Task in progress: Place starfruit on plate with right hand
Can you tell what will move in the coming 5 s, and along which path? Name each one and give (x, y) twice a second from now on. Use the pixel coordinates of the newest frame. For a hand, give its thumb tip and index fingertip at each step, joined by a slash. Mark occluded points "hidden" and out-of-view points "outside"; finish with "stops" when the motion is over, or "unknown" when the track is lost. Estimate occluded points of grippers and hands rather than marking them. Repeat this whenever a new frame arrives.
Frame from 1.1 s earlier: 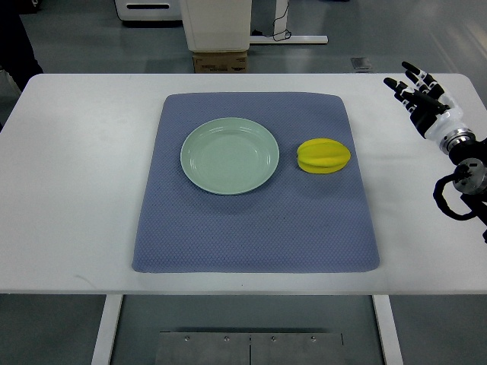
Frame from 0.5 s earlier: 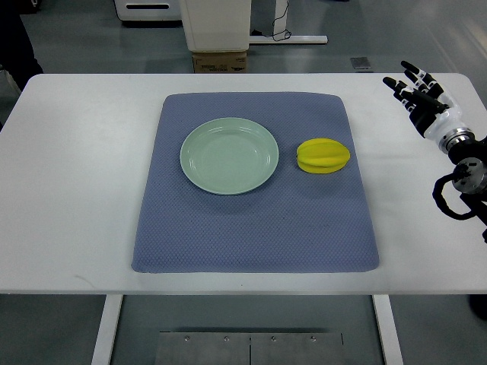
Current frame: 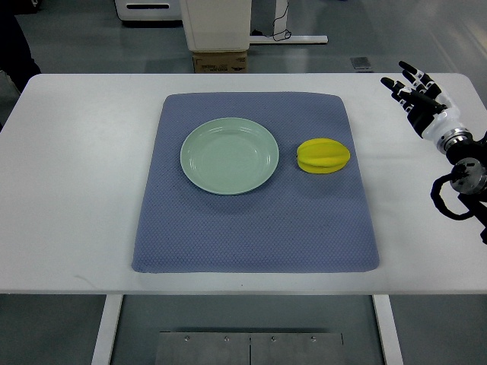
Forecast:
right robot hand: (382, 79)/(400, 63) (384, 72)/(402, 55) (388, 67)/(408, 48) (404, 66)/(427, 45) (382, 77)/(403, 49) (343, 115)/(359, 70) (322, 171)/(317, 123) (316, 179)/(306, 134) (318, 180)/(306, 140) (316, 176)/(306, 142) (316, 166)/(308, 138)

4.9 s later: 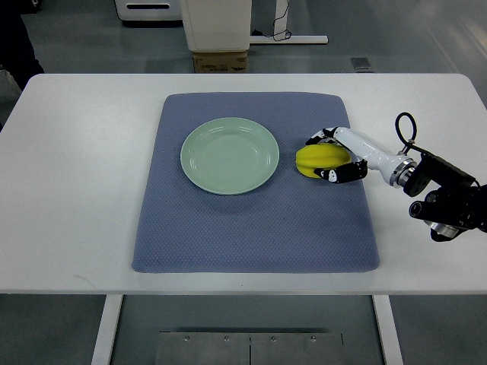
yellow starfruit: (323, 160) (335, 132) (347, 103) (332, 98) (283, 123) (250, 134) (241, 137) (244, 139) (249, 139) stops
right robot hand: (314, 172)/(306, 144) (326, 142)/(320, 113) (337, 112)/(334, 82) (321, 108)/(319, 78) (274, 132)/(270, 103) (241, 143)/(237, 114) (232, 146)/(228, 117) (233, 153)/(231, 118) (240, 153)/(238, 107) (269, 128)/(273, 84) (320, 95)/(336, 56)

